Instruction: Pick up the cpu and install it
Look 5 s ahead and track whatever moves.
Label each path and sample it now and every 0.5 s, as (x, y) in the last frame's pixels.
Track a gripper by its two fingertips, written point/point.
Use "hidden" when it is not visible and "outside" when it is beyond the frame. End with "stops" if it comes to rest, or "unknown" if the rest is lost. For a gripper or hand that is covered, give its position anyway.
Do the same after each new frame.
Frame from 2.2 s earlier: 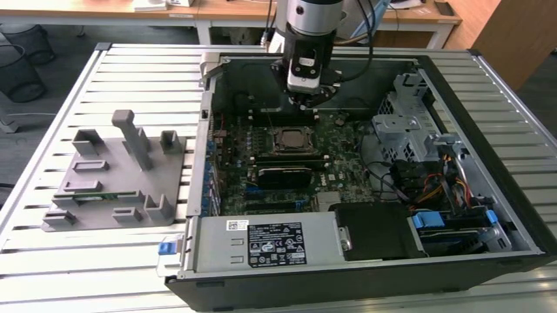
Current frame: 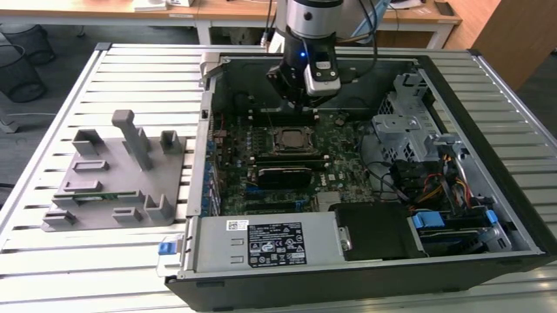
gripper: (297, 121)/(297, 121) (298, 122)/(297, 122) (298, 122)/(298, 122) (298, 123)/(298, 123) (298, 123)/(298, 123) (295, 124)/(295, 124) (289, 124)/(289, 124) (284, 124)/(283, 124) (279, 124)/(279, 124) (274, 124)/(274, 124) (271, 124)/(271, 124)

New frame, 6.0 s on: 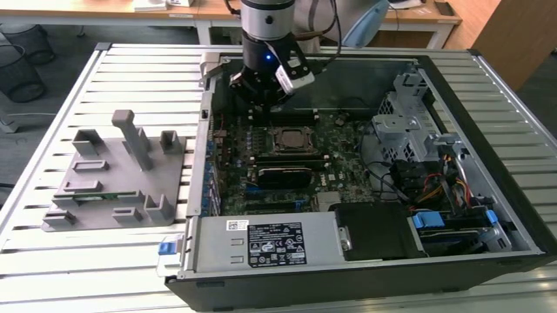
metal CPU socket lever: (268, 116) (268, 116) (268, 116) (268, 116) (268, 116) (268, 116) (268, 116) (268, 116) (270, 116) (272, 116) (281, 119)
gripper: (266, 122)/(265, 122) (264, 120)/(264, 120) (262, 119)/(262, 119) (262, 117)/(261, 117) (261, 116)/(261, 116) (260, 115)/(260, 115) (260, 114)/(259, 114) (260, 113)/(260, 113) (263, 113)/(263, 113) (268, 113)/(267, 113) (274, 113)/(274, 113)

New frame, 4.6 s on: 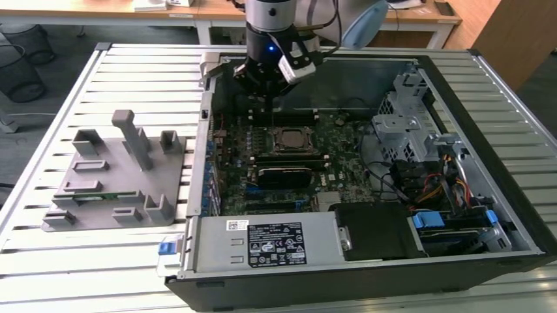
metal CPU socket lever: (272, 116) (284, 120) (288, 122) stops
gripper: (269, 113)/(268, 113) (275, 113)/(274, 113) (277, 112)/(277, 112) (277, 111)/(277, 111) (279, 113)/(278, 113) (283, 114)/(282, 114) (283, 117)/(283, 117) stops

